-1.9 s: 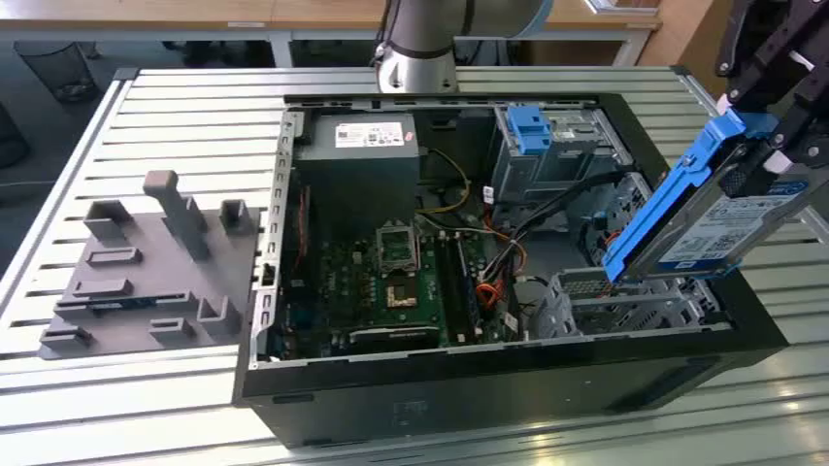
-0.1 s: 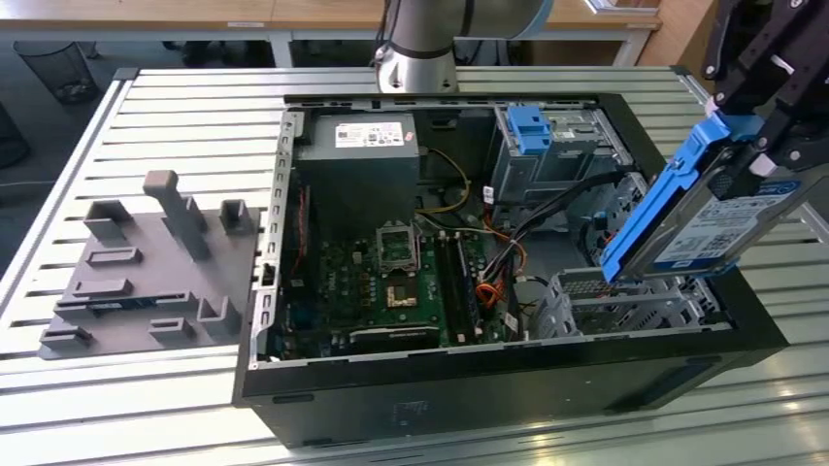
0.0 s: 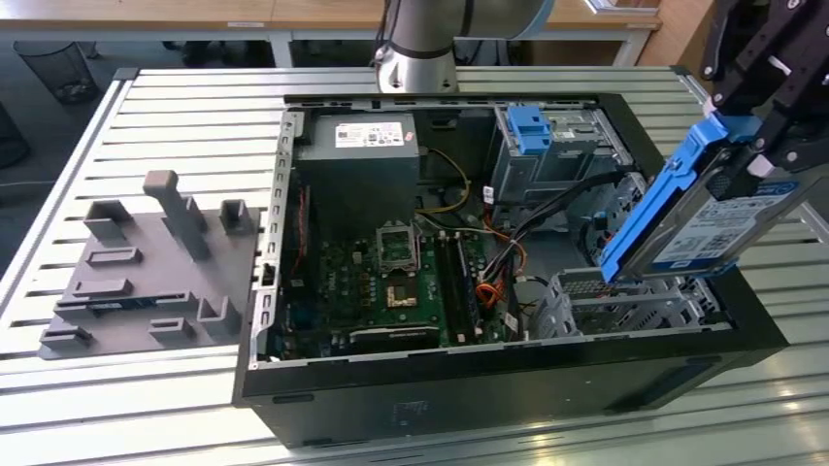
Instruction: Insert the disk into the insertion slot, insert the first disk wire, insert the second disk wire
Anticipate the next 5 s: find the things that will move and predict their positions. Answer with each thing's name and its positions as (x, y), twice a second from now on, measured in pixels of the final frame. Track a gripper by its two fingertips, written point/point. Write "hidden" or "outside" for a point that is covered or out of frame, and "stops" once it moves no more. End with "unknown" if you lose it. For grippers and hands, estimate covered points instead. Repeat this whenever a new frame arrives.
hard disk in blue caddy: (720, 202) (708, 206) (700, 209) (693, 211) (687, 214) (681, 216) (677, 219) (673, 222) (671, 224) (668, 227) (666, 229)
gripper: (701, 159)/(724, 189) (688, 164)/(710, 194) (679, 168)/(700, 197) (673, 169)/(693, 197) (667, 172)/(686, 201) (660, 176)/(679, 205) (655, 180)/(673, 208) (652, 182)/(670, 211) (649, 185)/(667, 214) (647, 188)/(664, 216) (645, 191)/(662, 219)

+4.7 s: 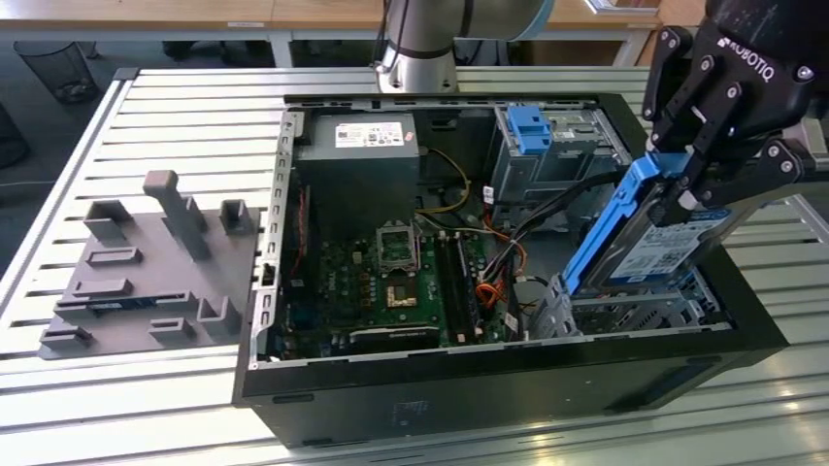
hard disk in blue caddy: (667, 228) (665, 230) (662, 233) (659, 236) (655, 239) (652, 243) (649, 246) (646, 249) (644, 253) (641, 256) (638, 260)
gripper: (647, 189)/(664, 217) (644, 192)/(661, 220) (642, 196)/(658, 224) (639, 200)/(655, 228) (636, 203)/(652, 231) (634, 207)/(649, 234) (631, 210)/(646, 238) (630, 213)/(644, 240) (628, 215)/(642, 243) (626, 219)/(640, 246) (622, 224)/(636, 251)

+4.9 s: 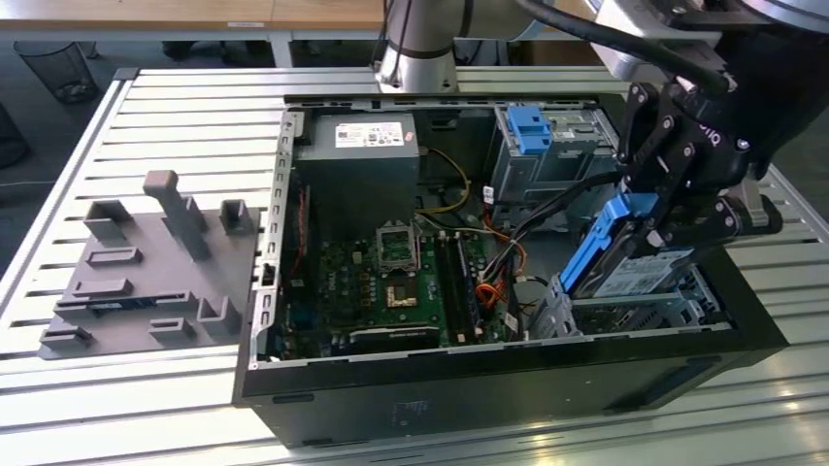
hard disk in blue caddy: (639, 259) (635, 264) (632, 269) (629, 274) (625, 278) (622, 282) (617, 288) (607, 302) (597, 317) stops
gripper: (623, 223)/(637, 250) (619, 228)/(633, 255) (615, 235)/(629, 261) (612, 239)/(625, 266) (609, 244)/(622, 271) (606, 249)/(618, 275) (604, 252)/(616, 278) (602, 255)/(614, 281) (600, 252)/(615, 286) (600, 256)/(613, 285) (602, 267)/(607, 278)

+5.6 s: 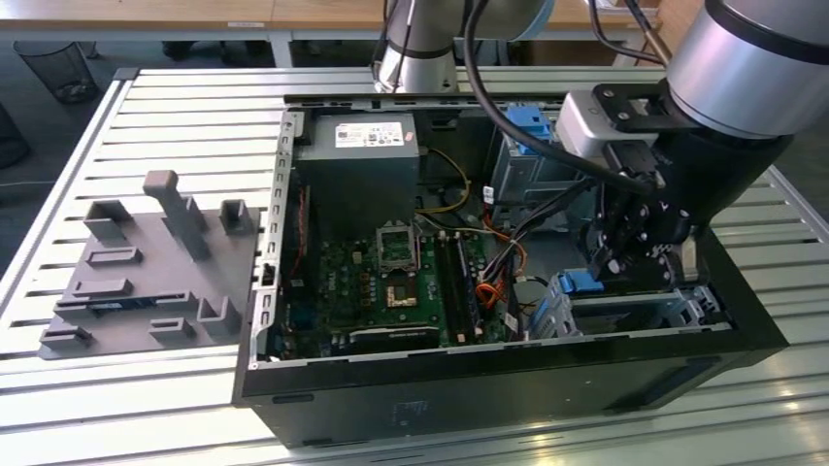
gripper: (603, 274)/(603, 274) (602, 275)/(603, 275) (602, 275)/(602, 276) (603, 275)/(603, 276) (608, 275)/(608, 275) (618, 274)/(618, 275) (624, 273)/(625, 274) (627, 269)/(628, 270) (632, 262)/(632, 263) (635, 261)/(636, 261) (640, 259)/(640, 260)

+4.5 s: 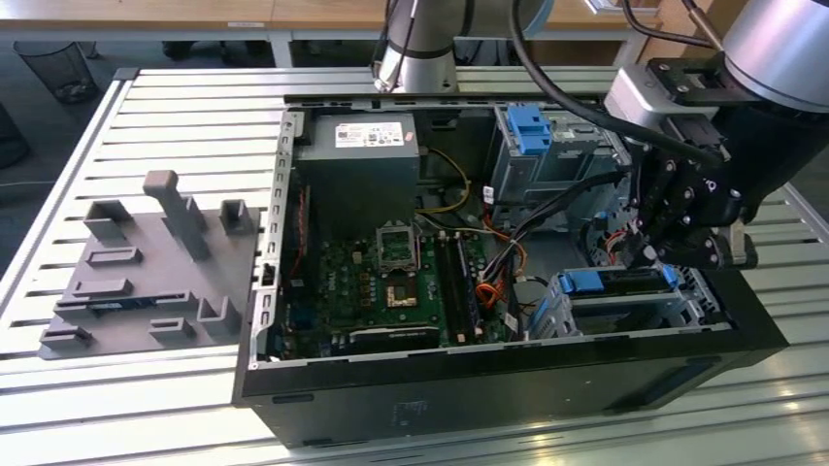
gripper: (635, 261)/(636, 261) (640, 259)/(640, 260) (640, 256)/(640, 257) (638, 251)/(638, 252) (637, 249)/(638, 250) (636, 247)/(637, 248) (636, 243)/(636, 243) (637, 240)/(637, 240) (636, 234)/(640, 243) (635, 225)/(646, 251) (634, 222)/(645, 250)

